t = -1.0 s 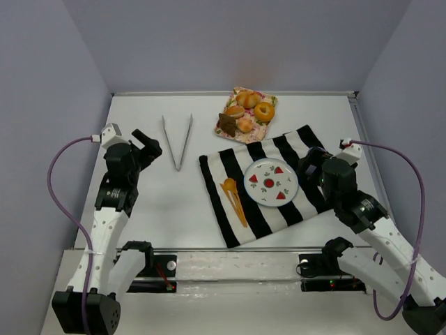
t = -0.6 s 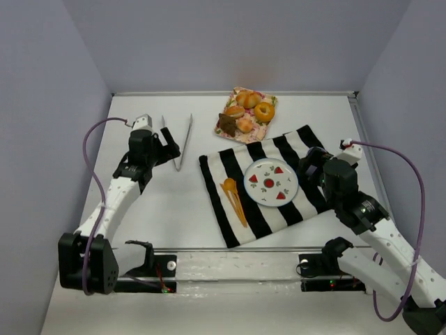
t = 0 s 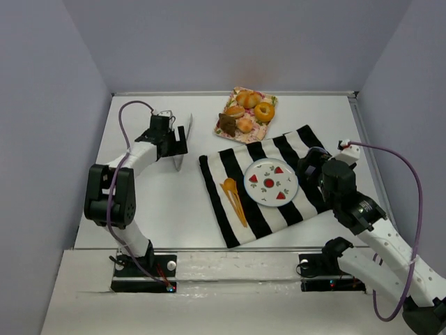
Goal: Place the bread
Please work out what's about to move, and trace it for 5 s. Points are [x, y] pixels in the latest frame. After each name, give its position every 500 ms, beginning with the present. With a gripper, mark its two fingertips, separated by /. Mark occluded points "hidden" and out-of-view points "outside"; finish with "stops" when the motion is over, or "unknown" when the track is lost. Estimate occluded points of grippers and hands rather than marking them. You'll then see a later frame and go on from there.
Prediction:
metal tongs: [178, 142] [178, 142] [178, 138] [177, 124] [209, 124] [219, 133] [223, 130] [224, 128] [229, 134] [252, 165] [264, 187]
dark brown croissant: [227, 125] [227, 125] [227, 125] [227, 125] [227, 125] [227, 125] [227, 125] [227, 124] [234, 124] [265, 148] [276, 178]
robot's left gripper: [163, 153]/[185, 150] [167, 149]/[188, 149] [169, 140]/[187, 141] [175, 132]/[185, 132] [201, 122]/[215, 124] [208, 138]/[224, 139] [211, 137]/[228, 138] [215, 137]/[228, 137] [215, 132]/[229, 133] [249, 178]/[262, 184] [251, 189]/[268, 198]
robot's right gripper: [302, 158]/[326, 167] [304, 159]/[328, 168] [307, 158]/[331, 167] [307, 158]/[331, 167] [307, 158]/[331, 167] [306, 160]/[330, 168] [307, 160]/[331, 169] [309, 159]/[333, 169] [311, 159]/[335, 169] stops

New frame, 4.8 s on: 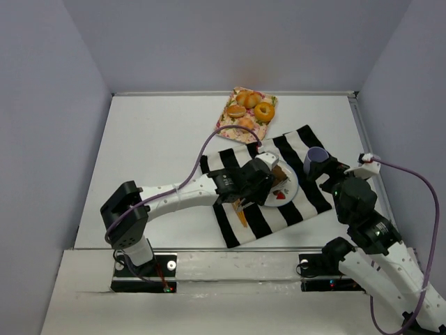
metal tongs: [263, 189] [265, 184] [247, 145] [239, 133] [236, 129] [242, 140] [243, 178] [243, 186] [238, 172] [193, 135] [179, 140]
round golden bun: [245, 125] [245, 125] hidden [245, 125] [244, 124] [252, 128] [255, 163] [253, 174] stops
robot's left gripper: [253, 190]/[266, 197] [253, 182]/[271, 192] [237, 146]/[256, 150] [226, 136]/[244, 139] [231, 137]/[241, 138] [236, 135]/[246, 137] [235, 184]/[246, 187] [234, 184]/[250, 189] [232, 178]/[246, 182] [184, 138]/[199, 136] [172, 147]/[188, 143]
robot's right gripper: [314, 160]/[337, 170] [315, 160]/[338, 170] [316, 159]/[339, 170] [320, 159]/[343, 170] [321, 158]/[345, 170] [321, 158]/[344, 171] [319, 159]/[341, 171] [318, 159]/[340, 171] [318, 159]/[340, 171] [320, 159]/[343, 171] [325, 159]/[347, 172]

